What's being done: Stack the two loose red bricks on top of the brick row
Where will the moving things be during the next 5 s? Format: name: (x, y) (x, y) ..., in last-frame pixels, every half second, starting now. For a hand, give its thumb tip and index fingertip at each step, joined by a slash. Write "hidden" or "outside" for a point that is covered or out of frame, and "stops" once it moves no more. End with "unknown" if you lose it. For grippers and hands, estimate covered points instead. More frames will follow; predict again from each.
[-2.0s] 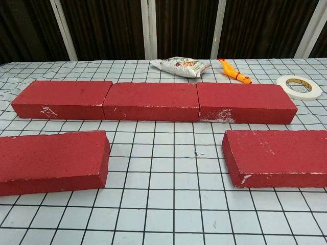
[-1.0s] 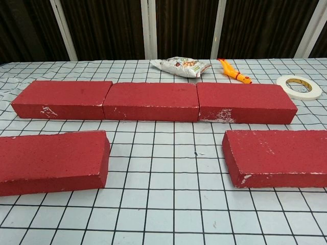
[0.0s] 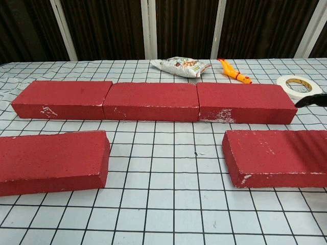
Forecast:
red brick with chipped corner: (291, 158) (291, 158) (291, 156) (291, 151) (290, 126) (275, 71) (240, 73) (219, 77) (209, 83) (204, 86) (205, 86)
right robot hand: (326, 159)/(295, 106) (309, 169)/(279, 116) (299, 173)/(271, 120) (298, 170)/(272, 117) (300, 143)/(274, 92) (284, 85)/(262, 41) (241, 83)/(226, 47) (218, 86)/(206, 54) (207, 91)/(197, 60) (202, 94)/(194, 63) (203, 93)/(194, 62)

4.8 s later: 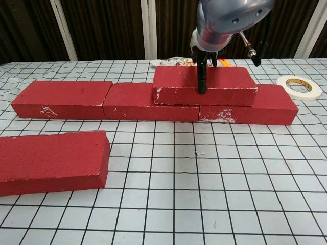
red brick: (42, 162) (42, 162) (42, 162) (42, 162) (42, 162) (42, 162) (42, 162) (42, 162) (43, 156) (45, 138) (49, 84)
left robot hand: outside outside outside outside outside (0, 171)/(28, 113) (7, 181)/(41, 121) (17, 188)/(55, 128) (22, 181)/(59, 125) (22, 160)/(59, 109) (21, 100)/(62, 57)
right robot hand: (202, 93)/(194, 63) (203, 92)/(195, 61) (220, 83)/(209, 48) (254, 66)/(237, 23) outside outside outside outside outside outside outside

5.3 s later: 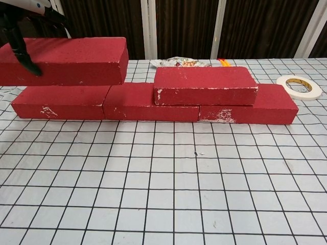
red brick: (60, 61) (77, 65) (87, 71) (95, 76) (101, 78) (103, 79) (105, 82) (106, 83) (107, 84) stops
left robot hand: (40, 74)/(73, 38) (62, 76)/(88, 45) (73, 80)/(99, 52) (81, 84)/(107, 57) (86, 87)/(112, 60) (89, 88)/(115, 61) (92, 90)/(117, 63) (93, 92)/(118, 65) (94, 93)/(119, 65) stops

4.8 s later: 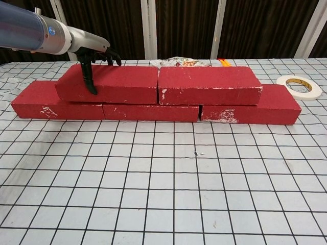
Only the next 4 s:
left robot hand: (96, 94)/(120, 65) (95, 94)/(119, 65) (95, 95)/(121, 64) (52, 91)/(80, 57) (25, 92)/(54, 58) (27, 101)/(56, 70) (35, 107)/(64, 76) (40, 109)/(67, 77) (43, 110)/(69, 78)

